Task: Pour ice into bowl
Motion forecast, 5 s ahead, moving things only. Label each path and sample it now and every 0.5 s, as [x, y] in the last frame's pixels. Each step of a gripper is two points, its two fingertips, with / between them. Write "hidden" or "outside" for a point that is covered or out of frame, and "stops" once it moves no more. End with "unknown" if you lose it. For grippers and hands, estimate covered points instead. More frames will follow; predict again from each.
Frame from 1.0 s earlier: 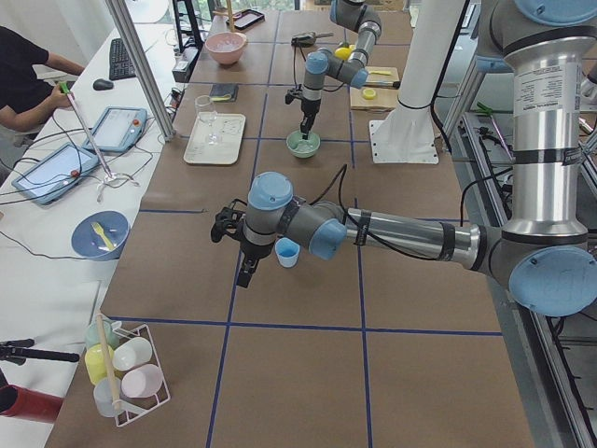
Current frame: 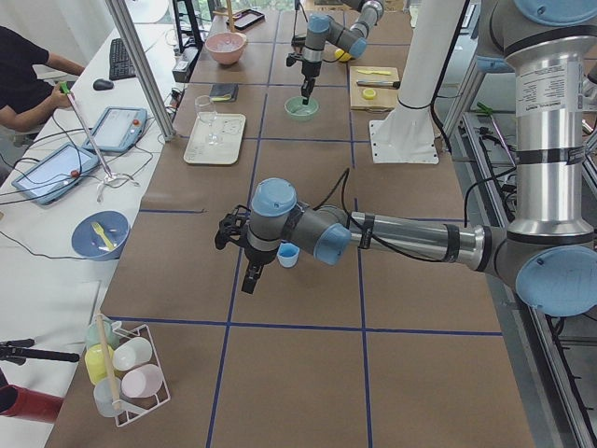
light green bowl: [301, 108] [302, 82] [305, 66] stops
robot's left gripper: [249, 290]/[260, 262] [249, 289]/[259, 261] [249, 288]/[259, 260] [249, 286]/[259, 258] [249, 286]/[259, 258] [249, 286]/[259, 257] [248, 285]/[259, 257] [248, 285]/[259, 257] [249, 288]/[259, 260] [249, 291]/[261, 264] [253, 306]/[265, 276]
robot's right gripper: [306, 105]/[306, 105] [304, 79]/[304, 79] [305, 63]/[305, 63] [308, 62]/[308, 61] [306, 64]/[306, 63] [305, 64]/[305, 64] [305, 65]/[305, 65] [305, 67]/[306, 63] [302, 55]/[304, 50] [298, 37]/[300, 32] [300, 22]/[299, 15]

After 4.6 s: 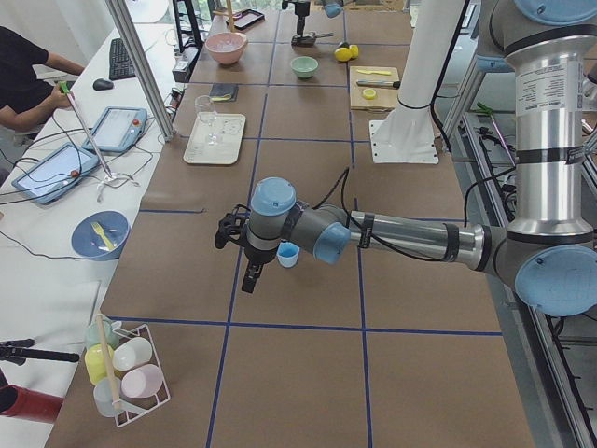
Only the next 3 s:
robot's left gripper: [250, 292]/[262, 264] [253, 307]/[265, 277] [255, 314]/[263, 282] [255, 316]/[266, 284] [261, 323]/[272, 291] [256, 319]/[269, 288] [255, 318]/[268, 287]
robot's right gripper: [298, 35]/[299, 30] [300, 20]/[299, 14] [301, 13]/[298, 7] stops

